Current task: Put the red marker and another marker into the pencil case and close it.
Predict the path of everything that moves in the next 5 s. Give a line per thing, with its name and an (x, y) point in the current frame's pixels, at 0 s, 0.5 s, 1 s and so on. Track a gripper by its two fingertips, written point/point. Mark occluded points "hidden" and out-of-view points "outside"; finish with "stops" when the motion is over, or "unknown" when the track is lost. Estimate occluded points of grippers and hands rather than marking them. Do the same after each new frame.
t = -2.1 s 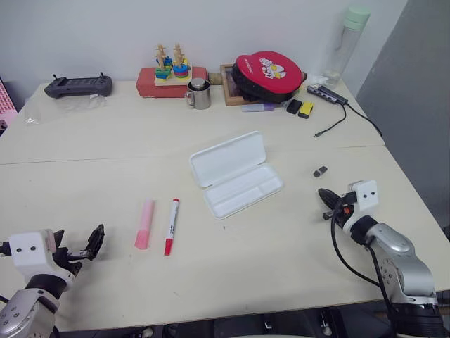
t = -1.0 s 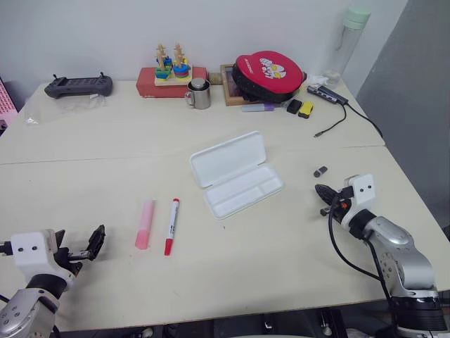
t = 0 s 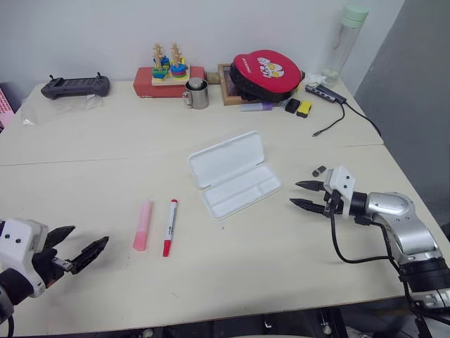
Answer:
white plastic pencil case: (234, 175) (232, 175) (232, 175) (232, 175) (242, 174) (231, 185) (227, 195) (224, 204) stops
left gripper: (75, 227)/(108, 237) (80, 225)/(113, 236) (83, 225)/(115, 238) (85, 225)/(117, 238) (89, 225)/(121, 237) (91, 225)/(122, 237) (95, 223)/(127, 235) (99, 221)/(130, 234) (105, 215)/(136, 229) (130, 205)/(161, 220) (153, 202)/(182, 214)
right gripper: (295, 184)/(289, 199) (276, 172)/(275, 203) (262, 189)/(270, 219) (262, 188)/(269, 212) (268, 197)/(269, 202) (262, 208)/(264, 213) (258, 219)/(259, 225) (254, 227)/(257, 236) (254, 215)/(261, 235) (254, 201)/(259, 222) (253, 198)/(257, 219)

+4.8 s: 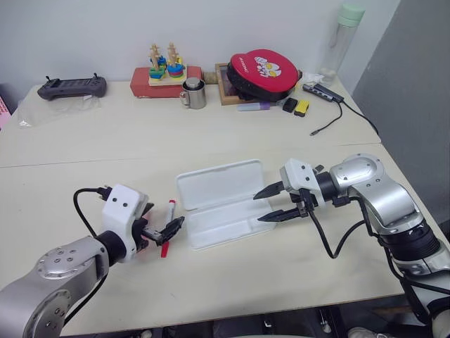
red and white marker: (168, 229) (168, 229) (168, 229) (168, 229) (167, 228) (166, 228) (164, 227) (165, 222) (189, 211) (215, 204) (229, 207)
left gripper: (154, 204)/(184, 217) (151, 199)/(178, 211) (157, 204)/(184, 213) (157, 206)/(183, 214) (161, 209)/(180, 215) (165, 212)/(177, 215) (167, 212)/(175, 215) (172, 208)/(179, 211) (201, 203)/(205, 208) (227, 200)/(230, 205) (241, 201)/(244, 207)
right gripper: (253, 199)/(257, 220) (253, 198)/(257, 219) (253, 198)/(257, 219) (253, 199)/(257, 220) (254, 198)/(258, 219) (254, 197)/(258, 219) (255, 197)/(258, 218) (257, 198)/(260, 218) (263, 198)/(267, 218) (267, 198)/(271, 219) (268, 198)/(272, 219)

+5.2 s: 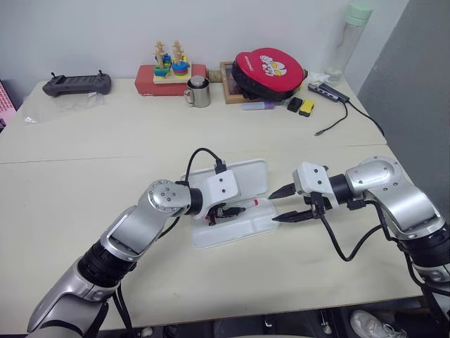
pink marker: hidden (143, 226) (146, 224) (147, 224) (153, 224) (155, 224) (154, 224) (151, 223) (142, 217) (199, 220) (219, 225)
left gripper: (243, 203)/(246, 209) (191, 172)/(214, 198) (123, 196)/(157, 202) (133, 211)/(166, 214) (148, 208)/(178, 211) (148, 211)/(178, 214) (145, 215)/(171, 216) (147, 215)/(161, 215) (143, 211)/(156, 218) (206, 211)/(213, 225) (226, 216)/(231, 232)

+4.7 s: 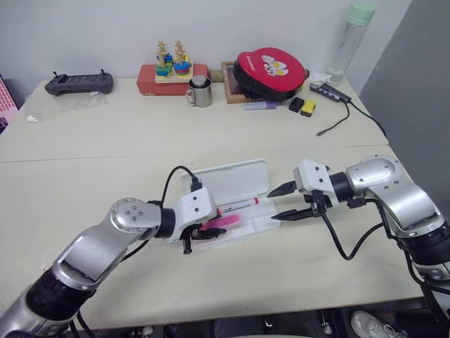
pink marker: (214, 225) (222, 225) (226, 233) stops
small black USB drive: (322, 172) (322, 172) (322, 172) hidden hidden hidden hidden (319, 170) (317, 171) (304, 177) (279, 206)
left gripper: (221, 215)/(227, 230) (229, 217)/(234, 233) (221, 194)/(231, 227) (190, 180)/(203, 215) (172, 180)/(193, 212) (169, 178)/(191, 208) (167, 176)/(190, 205) (169, 177)/(192, 206) (170, 177)/(193, 205) (169, 177)/(192, 205) (168, 174)/(191, 202)
right gripper: (267, 196)/(271, 218) (268, 197)/(271, 218) (267, 196)/(271, 218) (274, 182)/(274, 202) (291, 162)/(286, 178) (307, 158)/(297, 172) (320, 156)/(306, 169) (322, 160)/(306, 175) (320, 164)/(309, 175) (304, 171)/(299, 182) (275, 201)/(276, 215)

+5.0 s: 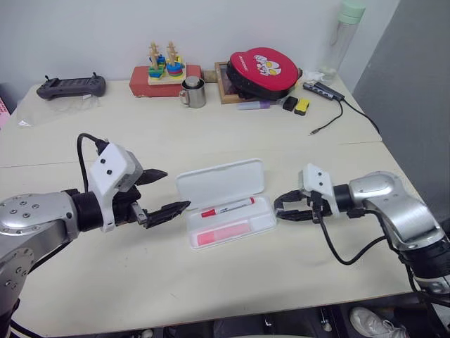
small black USB drive: (279, 206) (270, 213) (260, 220) (257, 223) (257, 223) (257, 223) (257, 223) (258, 222) stops
left gripper: (168, 174)/(191, 202) (167, 173)/(189, 201) (165, 172)/(187, 201) (164, 172)/(186, 200) (162, 172)/(185, 199) (161, 171)/(183, 198) (161, 172)/(184, 199) (161, 173)/(184, 200) (161, 173)/(184, 200) (155, 165)/(178, 191) (152, 153)/(175, 175)
right gripper: (275, 201)/(276, 215) (268, 201)/(269, 223) (261, 201)/(261, 231) (259, 203)/(259, 226) (258, 208)/(258, 217) (256, 215)/(256, 219) (253, 221)/(252, 224) (253, 221)/(252, 225) (256, 219)/(255, 223) (257, 205)/(256, 209) (257, 189)/(257, 192)

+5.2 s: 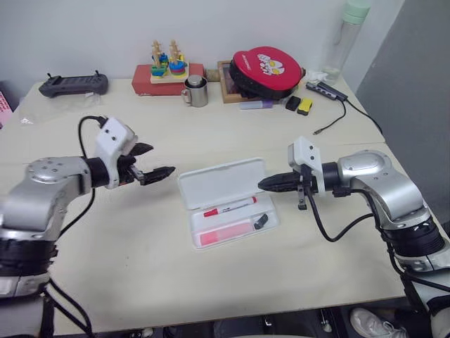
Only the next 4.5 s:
white plastic pencil case: (227, 203) (227, 203) (227, 205) (227, 209) (231, 221) (232, 225) (233, 225) stops
left gripper: (153, 147)/(175, 168) (173, 152)/(183, 162) (190, 164)/(192, 167) (198, 178)/(200, 182) (214, 198)/(215, 203) (227, 212)/(229, 217) (232, 220)/(233, 226) (216, 205)/(217, 209) (166, 195)/(169, 197) (129, 214)/(134, 214)
right gripper: (258, 184)/(258, 187) (261, 184)/(261, 186) (262, 184)/(262, 186) (263, 185)/(263, 188) (273, 195)/(272, 199) (280, 205)/(280, 207) (279, 204)/(278, 207) (276, 196)/(275, 199) (277, 183)/(277, 186) (283, 180)/(281, 183)

